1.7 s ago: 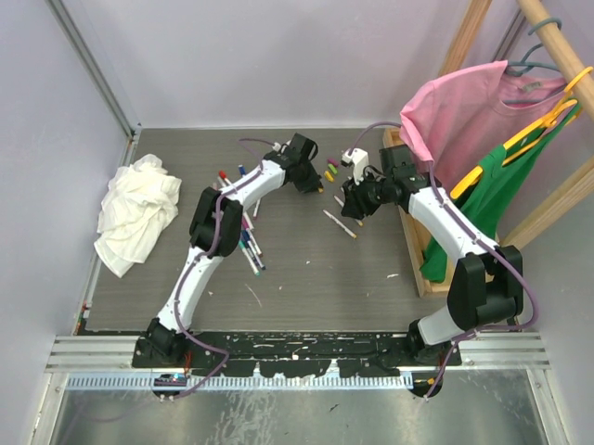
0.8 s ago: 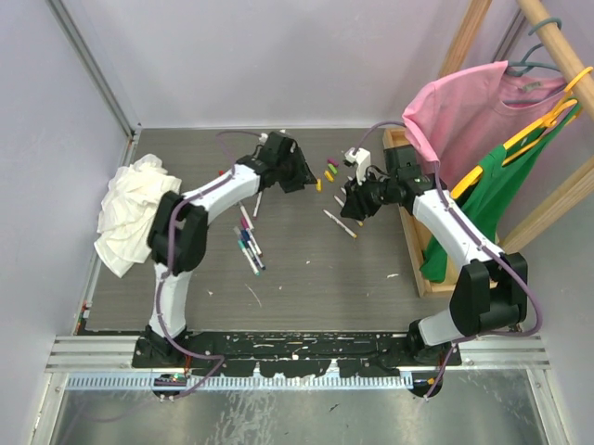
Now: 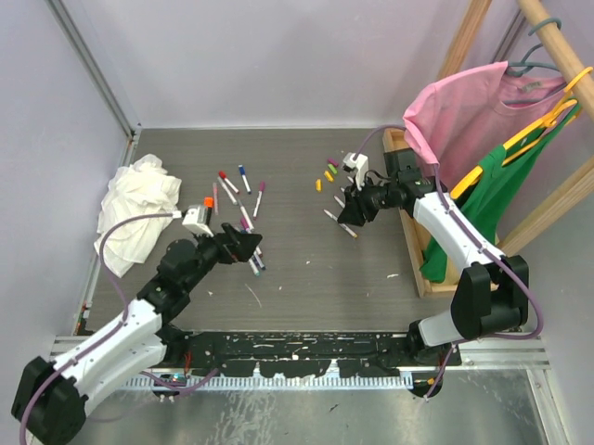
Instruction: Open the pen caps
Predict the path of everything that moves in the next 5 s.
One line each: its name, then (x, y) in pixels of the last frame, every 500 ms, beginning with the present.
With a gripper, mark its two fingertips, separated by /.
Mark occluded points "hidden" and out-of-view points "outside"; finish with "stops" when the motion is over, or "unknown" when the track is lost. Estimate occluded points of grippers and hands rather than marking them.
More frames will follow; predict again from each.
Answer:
robot's left gripper: (236, 234)/(260, 234) (230, 247)/(249, 239) (236, 258)/(256, 246) (246, 256)/(271, 245) (248, 255)/(271, 244) (239, 258)/(253, 252) (239, 255)/(250, 250) (241, 257)/(251, 252) (242, 256)/(249, 253) (243, 256)/(248, 254) (238, 256)/(245, 252)

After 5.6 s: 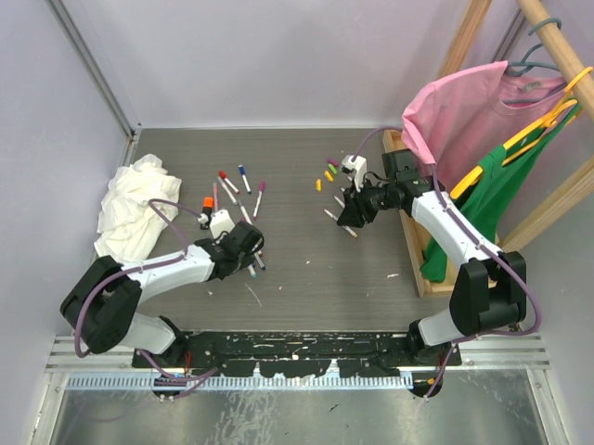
white marker with teal end: (247, 261) (244, 262) (244, 263) (243, 263) (241, 263) (239, 263) (239, 262) (250, 256) (273, 247) (290, 236) (306, 229)
teal pen cap: hidden hidden hidden hidden hidden hidden hidden (245, 237) (269, 226) (286, 215) (302, 207)
robot's left gripper: (238, 259)/(246, 256) (238, 261)/(245, 258) (238, 261)/(243, 259) (237, 261)/(243, 259) (238, 260)/(241, 258) (235, 262)/(238, 260) (233, 260)/(236, 258) (244, 254)/(247, 252) (269, 244)/(271, 243) (286, 231)/(288, 231) (304, 225)/(307, 225)
robot's right gripper: (338, 222)/(343, 215) (338, 222)/(343, 216) (338, 223)/(343, 216) (338, 223)/(342, 216) (338, 223)/(342, 216) (337, 223)/(341, 216) (332, 227)/(335, 220) (325, 230)/(328, 224) (321, 232)/(323, 226) (313, 236)/(315, 229) (304, 244)/(306, 238)

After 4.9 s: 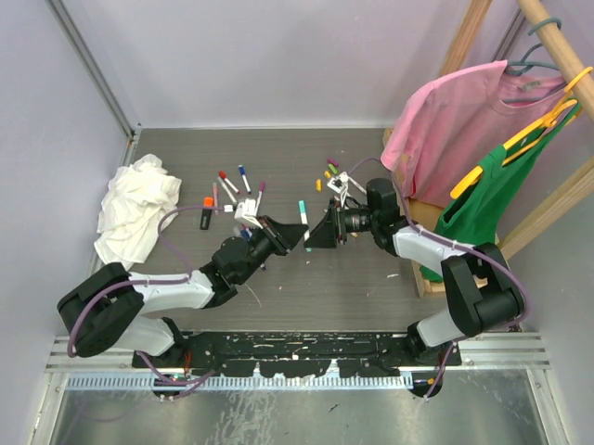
white marker with teal end: (305, 229) (307, 228) (309, 227) (312, 231) (312, 235) (312, 236) (313, 239) (312, 237) (318, 231) (332, 227) (339, 224)
robot's left gripper: (304, 225)/(306, 225) (304, 222)/(309, 222) (279, 216)/(296, 222) (285, 220)/(299, 222) (296, 217)/(305, 216) (302, 217)/(303, 217) (302, 218)/(303, 218) (300, 214)/(301, 214) (253, 126)/(254, 125) (258, 204)/(259, 203) (257, 223)/(258, 222)
robot's right gripper: (304, 244)/(307, 238) (304, 239)/(304, 239) (307, 232)/(307, 231) (314, 245)/(314, 243) (313, 249)/(313, 247) (313, 250)/(313, 247) (308, 246)/(309, 240) (306, 239)/(306, 237) (308, 242)/(308, 241) (328, 229)/(330, 227) (337, 226)/(339, 224)

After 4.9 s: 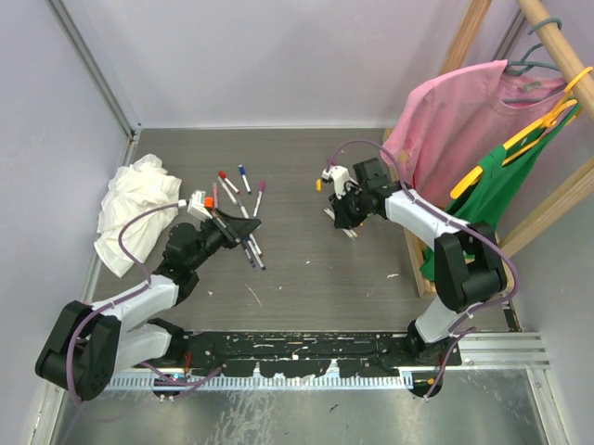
teal pen cap: hidden hidden hidden hidden hidden hidden (276, 230) (290, 224) (300, 219) hidden hidden
robot's left gripper: (257, 221)/(258, 221) (257, 226)/(257, 226) (257, 228)/(257, 228) (260, 231)/(261, 230) (260, 231)/(261, 230) (262, 232)/(262, 232) (275, 226)/(276, 225) (293, 221)/(294, 220) (301, 216)/(302, 215) (307, 198)/(308, 197) (305, 190)/(308, 189)
robot's right gripper: (337, 225)/(339, 223) (340, 231)/(342, 229) (333, 232)/(336, 230) (332, 230)/(337, 225) (332, 227)/(338, 222) (329, 215)/(335, 209) (330, 213)/(335, 206) (331, 214)/(336, 208) (331, 215)/(336, 208) (335, 213)/(340, 207) (337, 212)/(343, 205)

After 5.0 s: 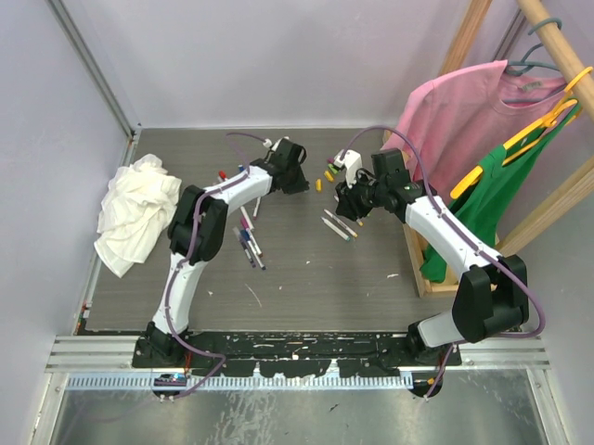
purple pen with clear cap: (244, 248) (244, 248) (244, 248) (244, 248) (244, 248) (244, 248) (244, 248) (243, 248) (239, 248) (236, 251) (233, 252)
robot's left gripper: (305, 190)/(308, 189) (309, 192)/(313, 191) (307, 192)/(314, 189) (296, 187)/(307, 184) (257, 225)/(279, 223) (230, 245)/(253, 238) (232, 243)/(244, 238) (234, 249)/(246, 245) (237, 249)/(246, 246) (235, 251)/(237, 250) (228, 253)/(231, 252)

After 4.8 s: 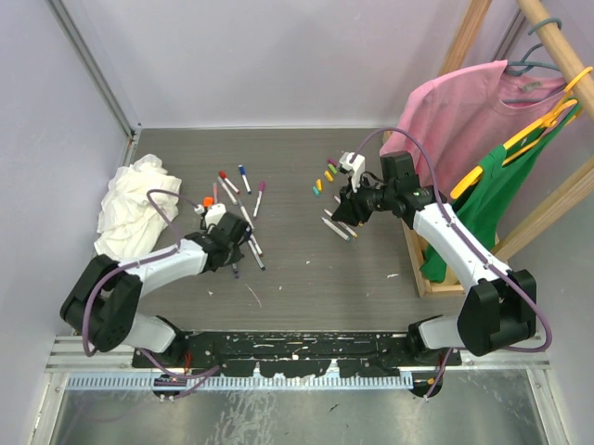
purple pen with clear cap: (231, 255) (236, 248) (268, 243) (286, 230) (301, 223) (314, 219) (314, 217) (312, 217) (312, 219) stops
robot's left gripper: (230, 255)/(232, 254) (235, 248)/(237, 247) (267, 242)/(269, 241) (285, 231)/(287, 231) (302, 223)/(303, 222) (314, 218)/(316, 218) (315, 216)/(316, 217) (297, 209)/(313, 211) (278, 200)/(297, 198) (301, 201)/(311, 198) (307, 199)/(309, 199)
robot's right gripper: (333, 217)/(337, 210) (325, 221)/(329, 216) (323, 223)/(326, 217) (321, 228)/(323, 221) (314, 232)/(316, 224) (310, 233)/(314, 226) (310, 232)/(311, 231) (309, 231)/(310, 230) (311, 237)/(312, 236) stops

